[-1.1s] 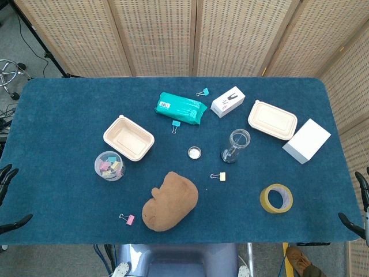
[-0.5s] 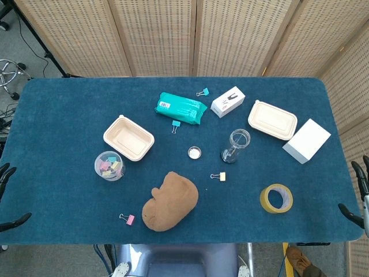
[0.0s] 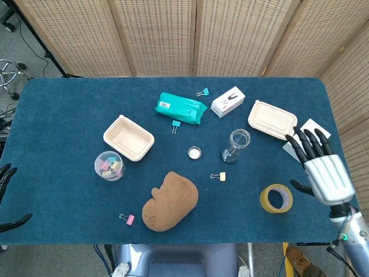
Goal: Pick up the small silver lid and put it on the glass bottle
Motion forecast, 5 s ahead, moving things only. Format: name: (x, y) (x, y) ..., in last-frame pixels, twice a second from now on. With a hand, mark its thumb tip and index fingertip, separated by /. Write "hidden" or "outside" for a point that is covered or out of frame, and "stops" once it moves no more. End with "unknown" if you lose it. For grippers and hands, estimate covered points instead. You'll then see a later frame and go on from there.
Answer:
small silver lid: (194, 152) (194, 152) (194, 152) (194, 152) (194, 152) (194, 152) (194, 152) (195, 150) (191, 146) (190, 136) (211, 123)
left robot hand: (32, 215)/(17, 168) (31, 213)/(17, 167) (27, 210)/(10, 163) (25, 209)/(7, 162) (23, 208)/(5, 161) (22, 207)/(3, 160) (21, 207)/(1, 160) (21, 207)/(1, 160) (22, 207)/(3, 160) (24, 208)/(6, 162) (27, 209)/(10, 162)
right robot hand: (291, 181)/(287, 136) (226, 160)/(209, 118) (202, 158)/(193, 130) (196, 156)/(192, 137) (196, 154)/(194, 140) (194, 154)/(193, 143) (194, 154)/(194, 145) (194, 152)/(194, 144) (192, 148)/(191, 141) (192, 135)/(191, 130) (212, 123)/(211, 118)

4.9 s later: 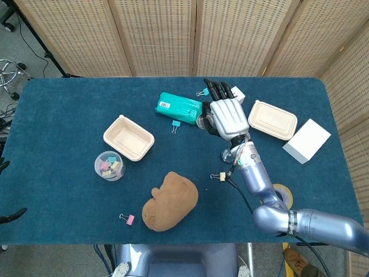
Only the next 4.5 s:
small silver lid: (204, 122) (239, 129) (249, 133) (244, 135) (241, 137) stops
left robot hand: (27, 209)/(9, 162) (29, 209)/(13, 162) (29, 209)/(14, 161) (28, 208)/(12, 161) (28, 208)/(11, 161) (28, 208)/(11, 161) (28, 208)/(12, 161) (28, 209)/(12, 161) (30, 210)/(14, 163) (33, 211)/(18, 164)
right robot hand: (205, 121)/(204, 116) (241, 129)/(240, 123) (251, 133)/(250, 128) (246, 135)/(245, 130) (243, 137)/(243, 131) (243, 138)/(242, 132) (245, 138)/(240, 129) (249, 138)/(241, 123) (271, 154)/(266, 125) (308, 188)/(317, 147)

